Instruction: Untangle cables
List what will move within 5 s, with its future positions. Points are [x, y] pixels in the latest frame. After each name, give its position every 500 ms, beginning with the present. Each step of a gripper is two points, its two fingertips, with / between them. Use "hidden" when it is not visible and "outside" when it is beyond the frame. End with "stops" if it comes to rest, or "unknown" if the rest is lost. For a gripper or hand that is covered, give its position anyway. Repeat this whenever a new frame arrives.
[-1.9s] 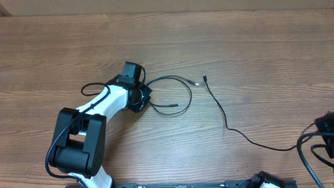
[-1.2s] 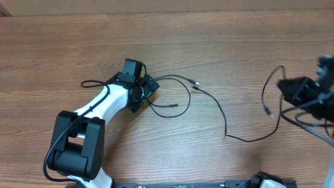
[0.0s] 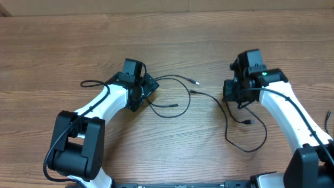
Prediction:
long black USB cable: [236, 119] [237, 121] [238, 121] [233, 119] [230, 122] [254, 52] hidden hidden [298, 45] [303, 46] [304, 46]
robot's right gripper: [225, 96]/[229, 97] [221, 108]/[227, 108] [222, 105]/[229, 106] [212, 110]/[218, 110] [214, 110]/[214, 110] [239, 53]/[239, 53] outside [296, 33]/[296, 33] [283, 39]/[308, 42] outside [317, 40]/outside

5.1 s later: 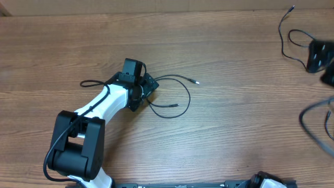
robot's right gripper: [313, 49]/outside [290, 90]/[320, 108] [266, 111]/[290, 129] [259, 121]/[282, 139] [259, 121]/[282, 139] [259, 121]/[282, 140] [258, 121]/[281, 139] [245, 142]/[266, 162] [241, 143]/[261, 163] [224, 115]/[239, 128] [179, 121]/[198, 128]

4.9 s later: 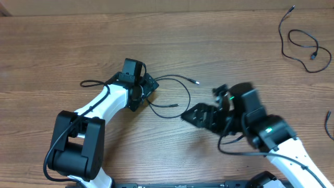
black cable with silver plug: [169, 95] [169, 95] [169, 95] [169, 95] [169, 95] [169, 95] [169, 95] [168, 97] [166, 101] stops
robot's left gripper: [139, 102]/[154, 85] [139, 102]/[154, 85] [139, 102]/[154, 85] [139, 99]/[154, 83] [135, 111]/[152, 95] [134, 118]/[150, 105] [137, 118]/[155, 110] [146, 112]/[147, 112] [143, 115]/[146, 115] [137, 106]/[160, 101] [147, 104]/[147, 104]
robot's right gripper: [183, 117]/[200, 124] [180, 122]/[198, 131] [184, 116]/[205, 128] [187, 119]/[208, 131] stops

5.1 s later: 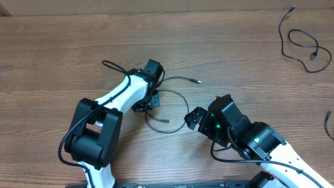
black cable with silver plug: [168, 104] [159, 97] [152, 98] [152, 97] [153, 96] [156, 96] [184, 94] [232, 84] [267, 77] [284, 82] [284, 93]
robot's left gripper: [146, 107]/[146, 107] [141, 81]/[142, 81] [138, 86]/[138, 86] [138, 86]/[138, 86] [139, 78]/[139, 78] [140, 79]/[140, 79] [116, 84]/[146, 81] [116, 86]/[146, 84] stops
robot's right gripper: [187, 119]/[209, 130] [190, 115]/[211, 127] [186, 115]/[207, 127] [159, 126]/[179, 123] [154, 118]/[172, 108] [162, 113]/[162, 113] [198, 93]/[198, 93] [263, 66]/[263, 66] [307, 42]/[307, 42] outside [325, 107]/[325, 108]

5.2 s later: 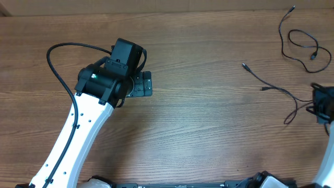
black cable with silver plug: [284, 97] [275, 95] stops
robot's right gripper: [316, 100]/[316, 100] [272, 73]/[272, 73] [258, 76]/[276, 92] [288, 65]/[308, 87] [332, 11]/outside [319, 14]/outside [298, 62]/outside [303, 106]/outside [318, 175]/outside outside outside

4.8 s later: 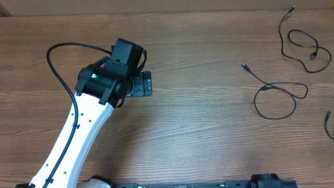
robot's right gripper: outside outside outside outside [300, 163]/outside [254, 115]/[286, 109] [244, 108]/[273, 103] [237, 107]/[263, 104] stops

